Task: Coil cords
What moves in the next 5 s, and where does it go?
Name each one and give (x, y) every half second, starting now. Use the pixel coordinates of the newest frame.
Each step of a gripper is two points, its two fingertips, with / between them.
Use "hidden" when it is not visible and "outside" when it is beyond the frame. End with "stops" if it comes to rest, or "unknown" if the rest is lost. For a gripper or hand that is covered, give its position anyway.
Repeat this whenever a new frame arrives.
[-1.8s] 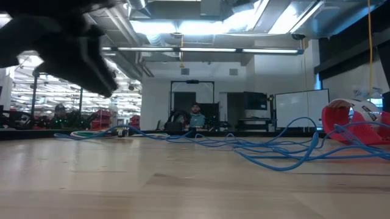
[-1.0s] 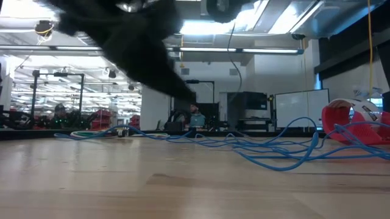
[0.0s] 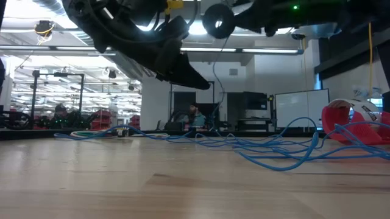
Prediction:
black spool: (219, 21) (218, 17) (216, 12) (216, 12) (216, 12) (216, 14) (216, 14) (216, 16) (216, 18) stops
robot's left gripper: (206, 87)/(208, 87) (211, 56)/(214, 52) (212, 62)/(216, 59) (206, 62)/(210, 60) (214, 64)/(217, 61) (217, 58)/(220, 54) (213, 67)/(214, 66) (194, 38)/(194, 38) (202, 57)/(205, 56) (210, 80)/(215, 79) (209, 75)/(209, 75)
robot's right gripper: (228, 21)/(228, 21) (225, 14)/(225, 14) (224, 11)/(224, 11) (224, 12)/(224, 12) (224, 12)/(224, 12) (225, 14)/(225, 14) (225, 14)/(225, 14) (224, 19)/(224, 19) stops

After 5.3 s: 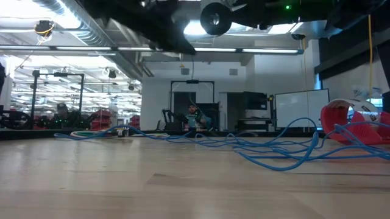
robot's left gripper: (195, 51)/(195, 51) (193, 10)/(193, 10) outside (240, 27)/(241, 27) (224, 65)/(224, 65) (214, 67)/(215, 67) (215, 67)/(219, 66) (213, 64)/(216, 64) (218, 72)/(221, 72) (212, 81)/(213, 81) (193, 63)/(193, 63)

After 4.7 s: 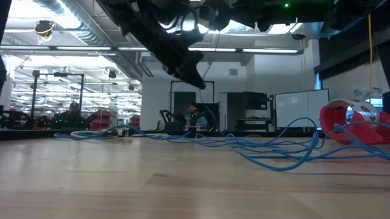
black spool: (215, 15) (215, 21) (217, 29) (217, 29) (216, 23) (216, 18) (215, 18) (215, 18) (215, 19) (216, 21) (216, 23)
robot's left gripper: (203, 85)/(203, 85) (189, 54)/(189, 54) (196, 10)/(196, 9) (225, 7)/(225, 7) (235, 34)/(235, 34) (222, 56)/(225, 55) (214, 63)/(219, 60) (221, 84)/(226, 85) (222, 87)/(222, 87) (194, 79)/(194, 79) (177, 29)/(177, 29)
robot's right gripper: (223, 15)/(223, 16) (222, 20)/(223, 20) (225, 30)/(225, 30) (225, 29)/(225, 29) (225, 21)/(225, 21) (224, 19)/(225, 19) (224, 19)/(225, 19) (224, 19)/(225, 19) (224, 19)/(225, 19) (224, 19)/(225, 19) (224, 23)/(224, 23)

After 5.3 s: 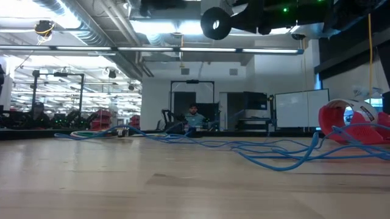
robot's left gripper: (188, 2)/(188, 2) outside (222, 4)/(222, 4) (234, 44)/(235, 44) (215, 72)/(216, 72) (206, 80)/(208, 82) (207, 67)/(210, 68) (220, 81)/(223, 84) (215, 77)/(219, 81) (223, 74)/(224, 75) (209, 88)/(209, 88)

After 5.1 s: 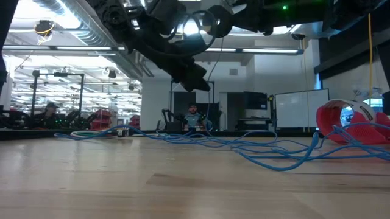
black spool: (218, 22) (218, 22) (216, 28) (221, 41) (224, 50) (224, 47) (221, 38) (218, 31) (215, 28) (216, 22) (219, 17)
robot's left gripper: (209, 88)/(209, 88) (200, 75)/(200, 75) (184, 38)/(184, 38) (190, 22)/(190, 22) (197, 11)/(197, 11) (221, 5)/(221, 5) (240, 31)/(240, 31) (243, 25)/(243, 25) (238, 39)/(238, 39) (224, 65)/(224, 65) (208, 83)/(208, 83)
robot's right gripper: (225, 22)/(226, 22) (225, 21)/(225, 22) (224, 28)/(224, 28) (226, 39)/(226, 39) (232, 48)/(232, 48) (232, 44)/(232, 44) (230, 40)/(230, 40) (225, 33)/(225, 33) (222, 25)/(223, 26) (224, 25)/(224, 26) (228, 19)/(229, 19)

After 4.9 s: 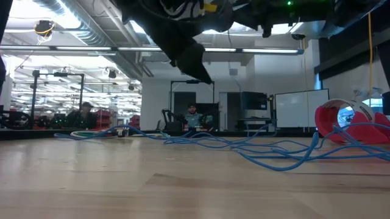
black spool: (218, 17) (220, 18) (221, 18) (221, 18) (221, 20) (221, 22) (221, 29) (222, 39) (222, 46) (215, 44) (209, 42)
robot's left gripper: (209, 82)/(209, 82) (219, 78)/(221, 77) (223, 73)/(227, 69) (237, 78)/(242, 74) (239, 76)/(239, 76) (222, 91)/(222, 91) (208, 86)/(208, 86) (203, 79)/(203, 79) (202, 68)/(202, 68) (208, 44)/(208, 44) (219, 37)/(220, 37)
robot's right gripper: (227, 17)/(228, 18) (229, 19)/(229, 20) (228, 19)/(229, 20) (228, 19)/(229, 20) (228, 19)/(229, 20) (228, 23)/(229, 23) (228, 30)/(228, 30) (229, 38)/(229, 39) (229, 50)/(229, 50) (224, 62)/(224, 62) (212, 50)/(213, 50)

